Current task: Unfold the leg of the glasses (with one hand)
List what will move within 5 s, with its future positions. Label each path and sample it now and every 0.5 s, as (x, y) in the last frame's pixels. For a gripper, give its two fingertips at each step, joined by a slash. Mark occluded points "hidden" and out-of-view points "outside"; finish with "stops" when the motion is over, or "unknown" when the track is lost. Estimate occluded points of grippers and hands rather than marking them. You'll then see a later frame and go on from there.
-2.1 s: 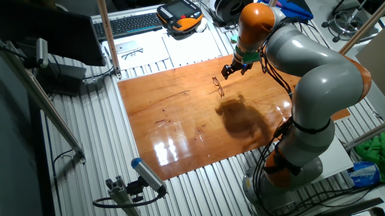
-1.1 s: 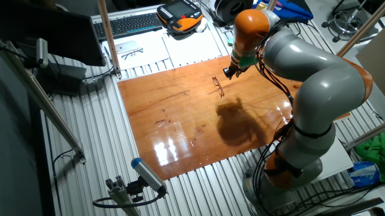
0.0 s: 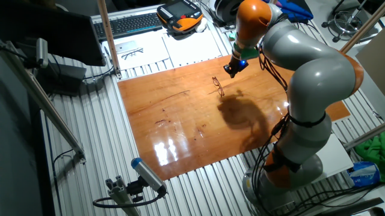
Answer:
gripper: (231, 77)/(231, 77) (229, 76)/(229, 76) (227, 76)/(227, 76) (225, 77)/(225, 77) (224, 79)/(224, 79) (224, 80)/(224, 80) (223, 82)/(223, 82) (222, 83)/(222, 83) (223, 85)/(223, 85) (222, 88)/(222, 88) (222, 89)/(222, 89)

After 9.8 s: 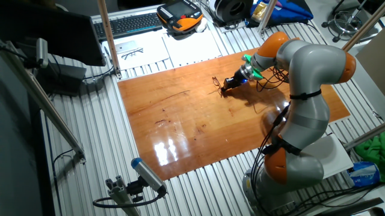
gripper: (221, 90)/(222, 91) (221, 90)/(222, 90) (221, 90)/(222, 90) (221, 90)/(222, 90) (221, 90)/(222, 90) (221, 90)/(221, 90) (221, 90)/(221, 90) (221, 89)/(221, 89) (222, 87)/(222, 87) (223, 84)/(223, 84) (224, 83)/(224, 83)

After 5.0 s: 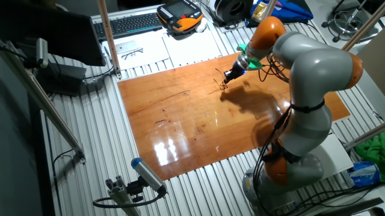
brown-framed glasses: (223, 83) (225, 83) (227, 82) (228, 83) (228, 83) (227, 85) (226, 85) (224, 88) (222, 90) (219, 93) (218, 94)
gripper: (224, 82)/(225, 82) (225, 81)/(226, 81) (226, 80)/(227, 80) (227, 79)/(227, 79) (227, 79)/(227, 79) (227, 80)/(227, 80) (225, 82)/(225, 82) (222, 85)/(223, 85) (217, 89)/(217, 89) (214, 91)/(215, 90) (210, 92)/(216, 88)

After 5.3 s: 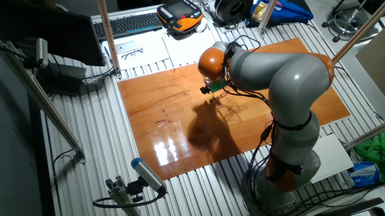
gripper: (208, 92)/(216, 88) (204, 93)/(212, 89) (203, 94)/(211, 91) (205, 93)/(210, 92) (205, 94)/(210, 92) (205, 93)/(210, 92) (205, 93)/(210, 92) (205, 89)/(214, 88) (211, 84)/(220, 82) (219, 78)/(227, 77) (225, 78)/(230, 78)

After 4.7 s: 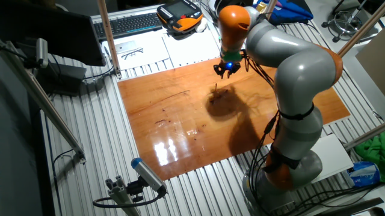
gripper: (222, 78)/(227, 77) (227, 79)/(232, 79) (228, 81)/(231, 82) (227, 84)/(229, 85) (225, 86)/(226, 87) (225, 86)/(226, 87) (223, 87)/(226, 89) (222, 88)/(226, 91) (222, 92)/(223, 93) stops

